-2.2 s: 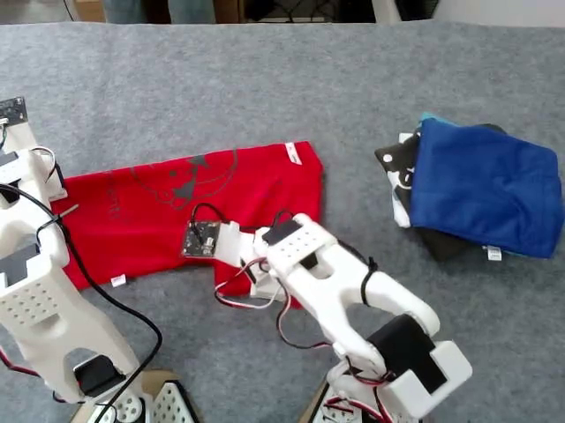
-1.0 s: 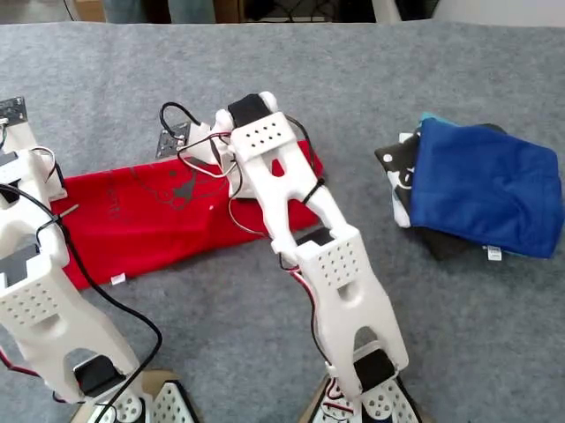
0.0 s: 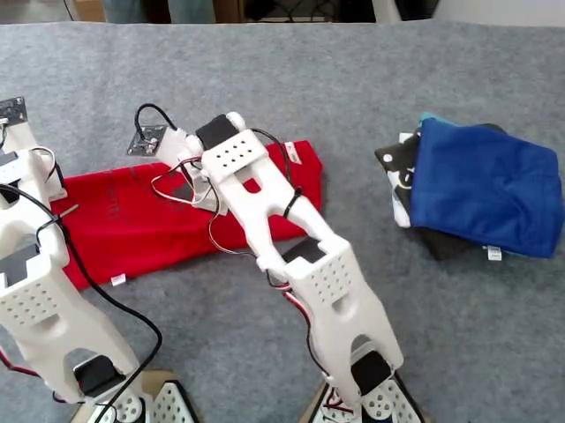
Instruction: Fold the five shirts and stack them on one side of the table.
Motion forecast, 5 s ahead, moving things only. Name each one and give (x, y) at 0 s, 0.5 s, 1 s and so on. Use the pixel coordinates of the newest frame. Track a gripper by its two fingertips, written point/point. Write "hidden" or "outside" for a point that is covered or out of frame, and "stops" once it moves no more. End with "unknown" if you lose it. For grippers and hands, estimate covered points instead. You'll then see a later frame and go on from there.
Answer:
red shirt: (181, 214) (181, 214) (181, 214) (181, 214) (181, 214) (181, 214) (181, 214) (179, 215) (175, 216) (174, 215) (201, 209)
left gripper: (49, 194)/(56, 191) (49, 194)/(56, 191) (32, 193)/(46, 188) (26, 217)/(47, 213) (32, 236)/(58, 238) (47, 238)/(64, 243) (55, 237)/(64, 240) (51, 236)/(60, 238) (45, 234)/(53, 234) (65, 210)/(73, 210) (135, 186)/(143, 186)
right gripper: (210, 198)/(220, 184) (211, 182)/(221, 168) (252, 164)/(265, 151) (277, 184)/(292, 172) (282, 202)/(298, 190) (282, 202)/(298, 190) (282, 202)/(298, 190) (282, 199)/(298, 188) (282, 195)/(298, 184) (313, 159)/(329, 148) (388, 126)/(407, 117)

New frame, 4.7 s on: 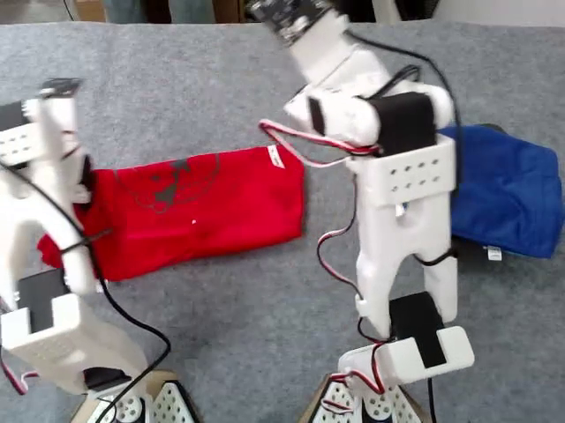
red shirt: (175, 213) (218, 205) (229, 203) (232, 202) stops
left gripper: (79, 196)/(87, 196) (172, 179)/(180, 179) (244, 177)/(252, 179) (277, 182)/(285, 184) (288, 180)/(302, 184) (229, 160)/(252, 163) (123, 156)/(141, 156) (88, 191)/(100, 192) (89, 189)/(100, 189) stops
right gripper: (333, 137)/(350, 125) (426, 119)/(445, 112) (500, 130)/(520, 128) (500, 131)/(520, 130) (497, 130)/(517, 128) (444, 124)/(463, 118) (317, 146)/(332, 132) (242, 183)/(252, 166) (254, 173)/(263, 161) (264, 165)/(272, 156) (272, 160)/(282, 150)

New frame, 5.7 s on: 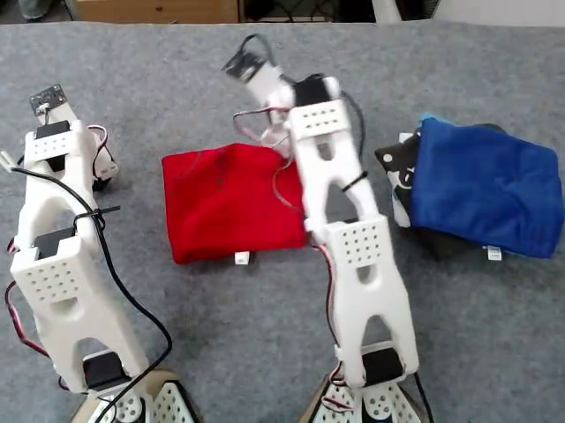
left gripper: (89, 188)/(100, 188) (89, 188)/(100, 188) (89, 188)/(100, 188) (89, 188)/(100, 188) (99, 170)/(117, 168) (135, 168)/(147, 167) (170, 166)/(178, 166) stops
right gripper: (283, 153)/(296, 142) (268, 153)/(282, 141) (261, 167)/(268, 160) (294, 152)/(301, 145) (313, 130)/(328, 119) (310, 178)/(327, 170) (307, 227)/(326, 220) (295, 222)/(313, 214) (295, 218)/(310, 211) (310, 200)/(318, 195) (316, 181)/(324, 176)

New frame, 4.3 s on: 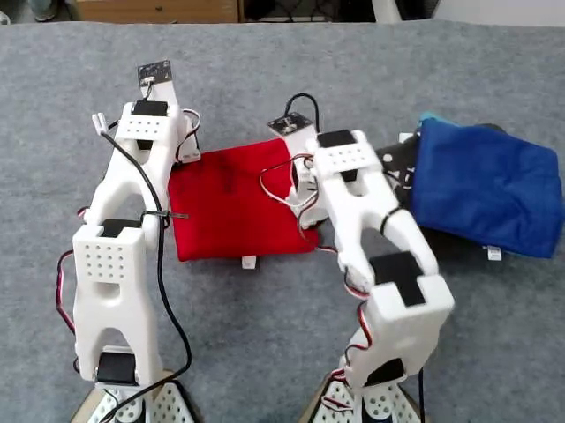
left gripper: (170, 166)/(178, 166) (170, 163)/(178, 163) (169, 162)/(179, 162) (148, 162)/(165, 163) (144, 169)/(159, 170) (141, 176)/(153, 177) (138, 181)/(149, 181) stops
right gripper: (308, 217)/(316, 212) (314, 182)/(322, 177) (315, 182)/(325, 177) (303, 188)/(319, 180) (296, 173)/(313, 166) (289, 159)/(306, 152) (283, 162)/(302, 157) (278, 194)/(301, 191) (273, 225)/(299, 224) (268, 228)/(296, 230) (268, 225)/(288, 226)

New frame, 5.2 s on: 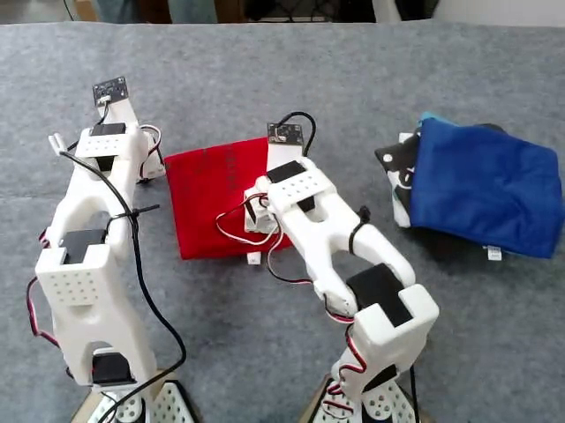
red shirt: (240, 200) (240, 200) (263, 180) (312, 153) (408, 121) (471, 142) (490, 162) (490, 166) (488, 169) stops
left gripper: (137, 182)/(147, 182) (136, 182)/(146, 182) (108, 180)/(118, 179) (92, 179)/(101, 177) (92, 179)/(101, 177) (92, 179)/(101, 177) (102, 177)/(110, 175) stops
right gripper: (268, 224)/(283, 225) (272, 223)/(281, 223) (306, 190)/(315, 190) (353, 154)/(362, 154) (451, 131)/(460, 132) (514, 154)/(522, 158) (539, 194)/(546, 198) (530, 169)/(546, 176) (521, 161)/(540, 169) (523, 151)/(540, 158) (529, 151)/(544, 158)

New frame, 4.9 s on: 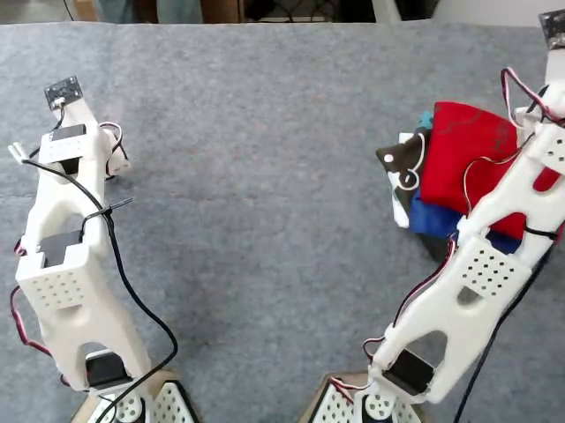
left gripper: (102, 177)/(110, 175) (102, 178)/(111, 176) (95, 197)/(103, 195) (109, 263)/(117, 262) (119, 303)/(128, 303) (121, 311)/(130, 310) stops
right gripper: (526, 145)/(542, 151) (539, 179)/(554, 187) (555, 180)/(563, 188) (444, 218)/(453, 216) (373, 265)/(383, 261) (363, 292)/(371, 289) (362, 298)/(371, 295) stops

